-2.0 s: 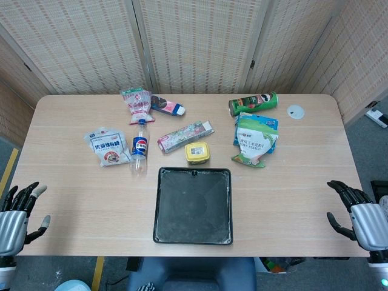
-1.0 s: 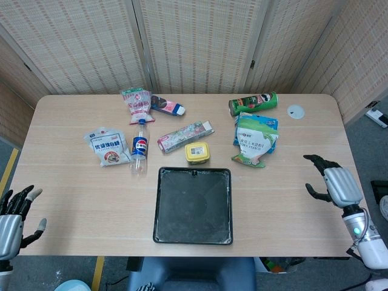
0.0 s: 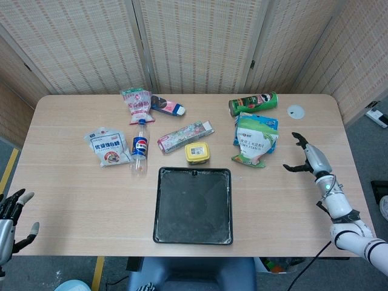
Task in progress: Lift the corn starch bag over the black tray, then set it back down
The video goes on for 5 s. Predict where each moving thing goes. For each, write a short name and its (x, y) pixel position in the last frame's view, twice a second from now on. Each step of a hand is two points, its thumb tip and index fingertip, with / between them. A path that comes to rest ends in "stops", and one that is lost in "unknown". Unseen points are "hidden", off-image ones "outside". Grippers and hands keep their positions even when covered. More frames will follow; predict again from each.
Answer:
green and white corn starch bag: (254, 142) (254, 142) (250, 149) (247, 157) (244, 166) (242, 175) (242, 176) (242, 176) (241, 174) (237, 178) (237, 182)
right robot hand: (284, 165)/(292, 133) (269, 156)/(276, 126) (256, 156)/(260, 134) (252, 159)/(256, 146) (252, 169)/(251, 157) (256, 184)/(252, 163) (264, 194)/(264, 158) (260, 188)/(252, 153) (249, 188)/(237, 158) (244, 192)/(241, 170) (245, 197)/(244, 173)

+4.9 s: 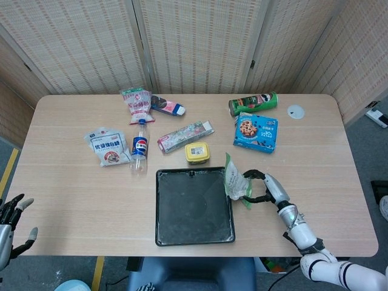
green and white corn starch bag: (237, 182) (237, 182) (238, 182) (244, 182) (237, 179) (212, 183) (210, 182) (211, 181) (214, 180) stops
right robot hand: (244, 197)/(244, 175) (248, 198)/(246, 164) (243, 198)/(241, 173) (249, 196)/(247, 173) (247, 189)/(241, 167) (222, 186)/(214, 169) (218, 183)/(208, 169) (219, 181)/(209, 169) (221, 180)/(212, 168) stops

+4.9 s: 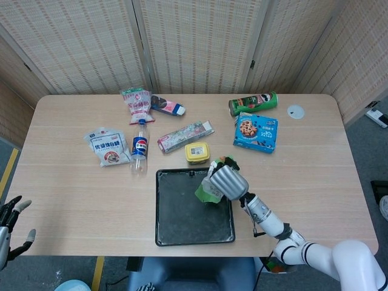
green and white corn starch bag: (215, 181) (216, 179) (217, 176) (217, 178) (218, 180) (218, 181) (217, 179) (216, 180) (218, 181) (236, 176) (244, 179)
left robot hand: (34, 230)/(30, 201) (34, 229)/(31, 201) (36, 229)/(32, 201) (35, 230)/(32, 201) (35, 230)/(32, 202) (35, 230)/(32, 202) (35, 229)/(32, 201) (34, 229)/(31, 201) (33, 230)/(30, 202) (37, 229)/(34, 201) (42, 228)/(40, 200)
right robot hand: (222, 181)/(213, 170) (224, 179)/(215, 168) (225, 177)/(215, 165) (226, 179)/(216, 167) (227, 181)/(218, 169) (228, 182)/(219, 169) (226, 179)/(216, 167) (224, 180)/(215, 168) (227, 181)/(218, 167) (242, 181)/(240, 163) (247, 189)/(249, 168)

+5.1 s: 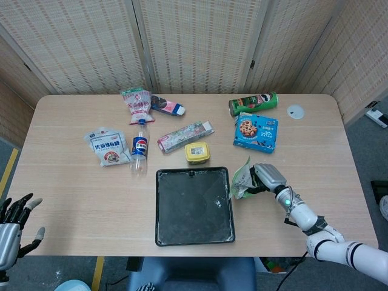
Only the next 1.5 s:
green and white corn starch bag: (245, 181) (246, 188) (242, 191) (242, 192)
right robot hand: (247, 190)/(250, 170) (250, 197)/(249, 176) (250, 198)/(243, 174) (260, 194)/(252, 169)

